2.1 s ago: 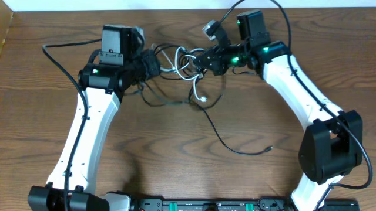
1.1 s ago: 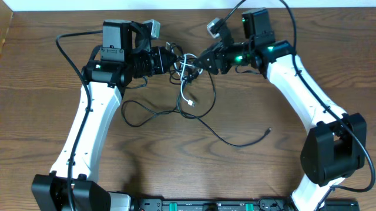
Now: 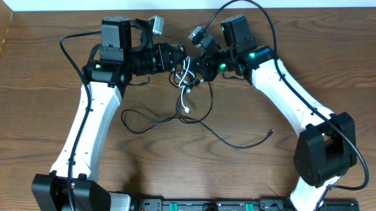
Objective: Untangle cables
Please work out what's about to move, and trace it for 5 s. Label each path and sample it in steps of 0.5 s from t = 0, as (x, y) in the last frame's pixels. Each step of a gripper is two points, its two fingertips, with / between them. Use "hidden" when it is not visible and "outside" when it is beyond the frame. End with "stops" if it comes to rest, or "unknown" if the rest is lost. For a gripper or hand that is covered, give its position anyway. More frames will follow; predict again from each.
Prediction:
white cable: (185, 79) (180, 70) (183, 73) (185, 76) (180, 81) (174, 87) (174, 85) (183, 77) (185, 76) (177, 85) (180, 84)
long black cable: (188, 118) (189, 111) (192, 112) (195, 114) (189, 114) (181, 114) (181, 111) (189, 106) (192, 103) (187, 107) (187, 108)
coiled black cable: (183, 72) (180, 66) (184, 69) (187, 72) (181, 76) (173, 80) (170, 80) (173, 77) (168, 75) (157, 81) (160, 80)
robot's left gripper: (184, 54)/(185, 54) (145, 62)/(146, 62) (150, 63)/(151, 62) (181, 59)/(181, 59) (185, 61)/(186, 61) (188, 62)/(189, 62) (190, 59)/(190, 59) (169, 64)/(170, 64) (146, 80)/(147, 80) (157, 82)/(158, 82) (171, 77)/(172, 77)
robot's right gripper: (188, 66)/(188, 66) (213, 53)/(213, 53) (215, 53)/(222, 49) (190, 69)/(200, 57) (189, 71)/(196, 61) (169, 68)/(175, 60) (161, 61)/(161, 61) (199, 58)/(199, 58) (223, 59)/(223, 59) (233, 53)/(239, 53) (197, 78)/(206, 71)

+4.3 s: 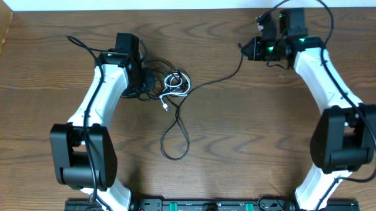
white cable: (175, 86) (179, 84) (183, 83) (186, 82) (187, 79) (183, 80) (174, 86) (174, 86) (174, 86) (176, 81) (182, 71)
long black cable: (187, 107) (187, 107) (188, 108) (188, 107) (190, 105) (190, 104) (187, 106) (187, 106) (187, 106) (189, 106) (196, 107)
coiled black cable: (155, 81) (159, 80) (163, 79) (166, 78) (166, 77) (163, 77) (155, 82) (154, 84) (154, 88) (161, 94) (170, 89)
robot's left gripper: (147, 88)/(148, 88) (170, 77)/(171, 77) (172, 77)/(173, 77) (172, 77)/(173, 77) (163, 77)/(163, 77) (141, 83)/(142, 83) (138, 84)/(153, 82) (155, 79)/(170, 85) (161, 75)/(172, 83) (171, 80)/(172, 80) (176, 68)/(177, 68)
robot's right gripper: (242, 50)/(242, 50) (206, 66)/(215, 63) (192, 94)/(199, 82) (193, 92)/(199, 81) (203, 82)/(203, 82) (231, 40)/(231, 40) (233, 41)/(233, 41) (231, 44)/(231, 44) (226, 46)/(226, 46) (215, 50)/(216, 49) (184, 61)/(194, 54)

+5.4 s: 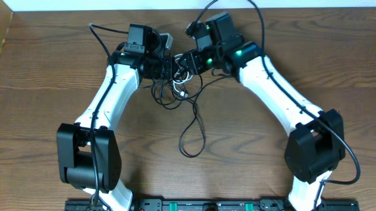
white cable: (182, 72) (187, 71) (191, 71) (195, 71) (199, 72) (200, 70) (200, 68) (203, 64) (210, 56) (242, 50) (254, 48)
long black cable: (196, 107) (207, 104) (217, 102) (224, 101) (225, 101) (230, 94) (238, 86) (241, 76) (241, 69) (250, 69) (250, 73)
coiled black cable: (171, 90) (179, 90) (187, 91) (192, 91) (193, 92) (201, 89) (209, 84) (210, 73) (209, 69) (209, 86) (208, 80)
robot's left gripper: (176, 68)/(177, 68) (175, 68)/(178, 68) (170, 68)/(180, 68) (173, 67)/(186, 67) (178, 66)/(192, 66) (184, 66)/(195, 66) (184, 75)/(195, 74) (182, 89)/(191, 88) (177, 90)/(186, 89) (171, 89)/(180, 89) (155, 87)/(165, 87)
robot's right gripper: (180, 62)/(190, 58) (185, 66)/(185, 66) (201, 50)/(201, 50) (194, 58)/(194, 58) (196, 56)/(196, 56) (196, 43)/(196, 43) (196, 38)/(196, 38) (215, 23)/(215, 23) (240, 8)/(240, 8) outside outside

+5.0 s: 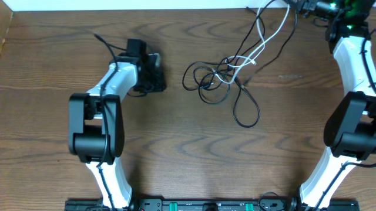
white cable: (254, 48) (237, 58) (226, 65) (226, 65) (224, 63) (223, 61) (218, 47) (207, 41) (207, 47) (211, 37) (219, 29)
robot's left gripper: (155, 87)/(165, 87) (169, 69)/(184, 71) (177, 63)/(191, 66) (189, 54)/(204, 56) (204, 52)/(217, 56) (205, 57)/(206, 57) (202, 14)/(203, 14) outside/(201, 0) outside stops
robot's right gripper: outside (254, 6)/(259, 18) (240, 34)/(260, 41) (245, 43)/(265, 50) (250, 46)/(271, 53) (250, 47)/(271, 53) (249, 48)/(270, 53) (241, 42)/(256, 40) (223, 44)/(235, 32) (223, 33)/(223, 33) (243, 5)/(243, 5)

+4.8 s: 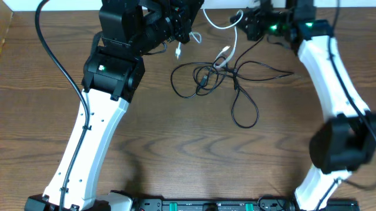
white cable: (214, 30) (226, 27) (243, 26) (279, 30) (327, 29) (363, 58) (359, 78) (361, 78) stops
robot's left gripper: outside outside (228, 6)/(239, 12) (215, 24)/(244, 35) (200, 24)/(230, 33) (200, 24)/(230, 33) (199, 25)/(229, 34) (189, 28)/(219, 36) (174, 45)/(200, 59) (193, 48)/(212, 63) (214, 48)/(228, 61)
robot's right gripper: (232, 19)/(232, 19) (248, 11)/(248, 11) (265, 16)/(265, 16) outside outside outside outside (318, 22)/(351, 29) (254, 34)/(282, 33) (242, 43)/(272, 44) (249, 41)/(279, 44)

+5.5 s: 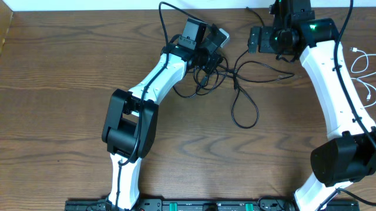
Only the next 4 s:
long black cable: (247, 78) (240, 73) (233, 68) (223, 67) (213, 68) (207, 60) (202, 53) (195, 49) (185, 50)
coiled black cable: (203, 77) (200, 63) (196, 49) (188, 44) (176, 42) (162, 31) (147, 20) (134, 20) (123, 39)
robot's left gripper: (218, 56)/(222, 59) (215, 60)/(219, 64) (205, 42)/(206, 43) (193, 11)/(194, 11) (184, 4)/(185, 4) (184, 4)/(185, 4) (119, 2)/(120, 2) (72, 9)/(74, 9) (125, 2)/(126, 2)
robot's right gripper: (250, 42)/(280, 45) (250, 43)/(280, 45) (245, 39)/(274, 40) (219, 38)/(238, 31) (201, 49)/(214, 39) (184, 54)/(191, 50) (233, 32)/(233, 32) (277, 31)/(277, 31) (264, 33)/(264, 33)

